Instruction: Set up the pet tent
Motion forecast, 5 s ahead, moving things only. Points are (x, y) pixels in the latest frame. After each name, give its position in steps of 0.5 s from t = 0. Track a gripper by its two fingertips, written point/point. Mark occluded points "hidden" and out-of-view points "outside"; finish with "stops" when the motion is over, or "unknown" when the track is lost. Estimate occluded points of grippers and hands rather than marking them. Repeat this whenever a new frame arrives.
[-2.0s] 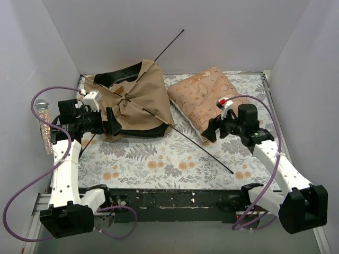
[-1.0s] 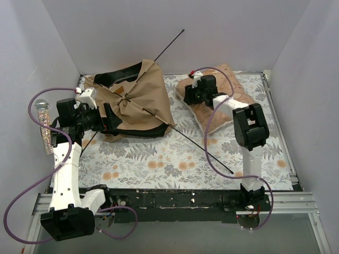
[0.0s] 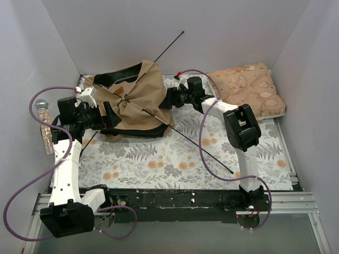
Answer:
tan fabric pet tent with black poles: (131, 102) (146, 103) (170, 112) (185, 112) (188, 113) (189, 113) (184, 107) stops
robot's left gripper: (105, 120)/(122, 118) (107, 121)/(123, 120) (110, 126)/(126, 127) (115, 133)/(129, 136) (130, 146)/(139, 155) (137, 163)/(138, 164) (147, 143)/(147, 143) (127, 134)/(137, 143) (121, 147)/(130, 155) (123, 150)/(127, 153) (126, 154)/(127, 154)
robot's right gripper: (160, 106)/(168, 104) (171, 99)/(171, 99) (212, 106)/(212, 106) (222, 104)/(222, 104) (228, 106)/(228, 106) (228, 108)/(228, 108) (212, 115)/(213, 115) (215, 105)/(225, 96) (184, 118)/(191, 104) (166, 130)/(172, 118) (161, 134)/(168, 123)

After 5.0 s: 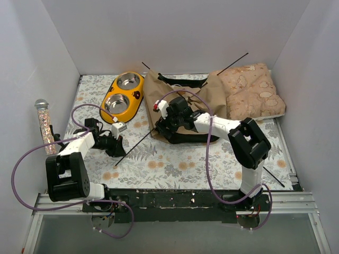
tan fabric pet tent with black poles: (185, 108) (185, 108) (185, 108) (181, 109) (177, 114) (173, 118) (172, 120) (173, 121) stops
robot's left gripper: (126, 154)/(127, 155) (125, 152)/(130, 157) (129, 156)/(129, 156) (135, 144)/(135, 145) (137, 135)/(137, 136) (135, 132)/(135, 133) (131, 135)/(131, 136) stops
robot's right gripper: (161, 134)/(168, 123) (161, 136)/(169, 124) (163, 130)/(163, 129) (154, 126)/(154, 126) (149, 131)/(149, 131) (144, 140)/(144, 127) (151, 137)/(148, 120) (136, 137)/(131, 122) (135, 134)/(135, 134) (139, 134)/(134, 121) (134, 139)/(130, 131)

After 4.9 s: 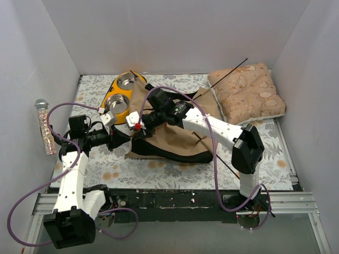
tan fabric pet tent with black poles: (173, 122) (174, 122) (172, 111) (171, 103) (171, 102) (171, 102) (174, 99) (176, 94) (176, 96) stops
robot's left gripper: (130, 137)/(131, 138) (124, 124)/(132, 135) (97, 93)/(107, 100) (102, 101)/(111, 115) (120, 113)/(127, 125) (122, 106)/(128, 116) (126, 107)/(127, 108) (125, 102)/(125, 103) (126, 104)/(126, 105) stops
robot's right gripper: (134, 139)/(130, 131) (132, 132)/(132, 132) (136, 100)/(136, 100) (135, 87)/(135, 87) (137, 86)/(137, 86) (137, 86)/(137, 86) (143, 84)/(143, 84) (148, 91)/(148, 91) (152, 96)/(152, 96) stops

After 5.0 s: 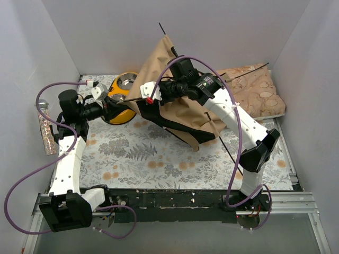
tan fabric pet tent with black poles: (176, 97) (181, 96) (181, 103) (180, 106) (180, 107) (182, 108) (183, 109) (182, 110) stops
robot's left gripper: (127, 105)/(128, 106) (130, 106)/(130, 106) (128, 115)/(129, 116) (129, 116)/(130, 117) (131, 117)/(132, 117) (135, 119)/(135, 120) (135, 122)/(137, 124) (135, 118)/(140, 123) (123, 110)/(127, 116) (135, 115)/(137, 120) (136, 118)/(138, 121)
robot's right gripper: (152, 97)/(152, 97) (155, 98)/(155, 98) (155, 103)/(155, 103) (156, 102)/(156, 102) (156, 104)/(156, 104) (156, 104)/(156, 104) (156, 108)/(156, 108) (154, 110)/(154, 110) (156, 113)/(156, 113) stops

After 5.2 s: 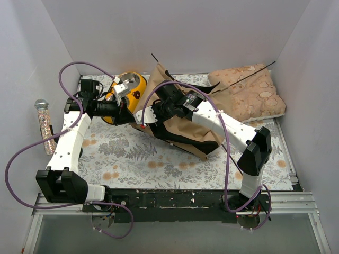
tan fabric pet tent with black poles: (182, 112) (184, 113) (184, 117) (182, 121) (173, 122) (173, 123) (172, 124) stops
robot's left gripper: (137, 119)/(137, 120) (141, 120)/(142, 121) (140, 131)/(141, 131) (133, 137)/(133, 138) (125, 141)/(125, 141) (124, 141)/(124, 142) (123, 143)/(124, 144) (130, 114)/(137, 121) (163, 98)/(174, 108) (183, 100)/(191, 106) (190, 95)/(197, 101)
robot's right gripper: (156, 113)/(156, 113) (158, 115)/(158, 115) (158, 128)/(154, 118) (190, 97)/(194, 86) (230, 84)/(240, 82) (213, 106)/(221, 108) (213, 101)/(220, 103) (209, 98)/(211, 98) (210, 96)/(219, 96) (207, 104)/(214, 105) (206, 101)/(206, 101)

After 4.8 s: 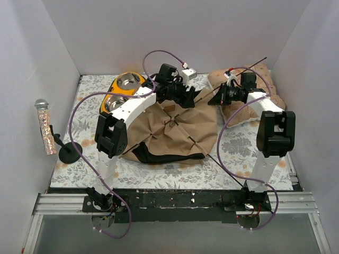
tan fabric pet tent with black poles: (170, 125) (168, 124) (170, 114) (173, 91) (171, 77) (176, 68) (170, 71) (165, 71) (162, 81) (156, 88) (156, 104)
robot's left gripper: (188, 99)/(195, 106) (192, 95)/(197, 100) (192, 93)/(193, 93) (197, 63)/(197, 64) (190, 82)/(191, 84) (195, 77)/(196, 80) (177, 83)/(184, 105) (173, 50)/(180, 75) (195, 7)/(200, 33) (176, 51)/(176, 53) (158, 93)/(157, 95)
robot's right gripper: (208, 103)/(208, 103) (204, 97)/(204, 97) (203, 85)/(203, 85) (215, 34)/(215, 34) (207, 54)/(207, 54) (206, 54)/(206, 54) (197, 58)/(197, 58) (195, 50)/(195, 50) (182, 61)/(182, 61) (175, 76)/(175, 76) (173, 134)/(174, 112)

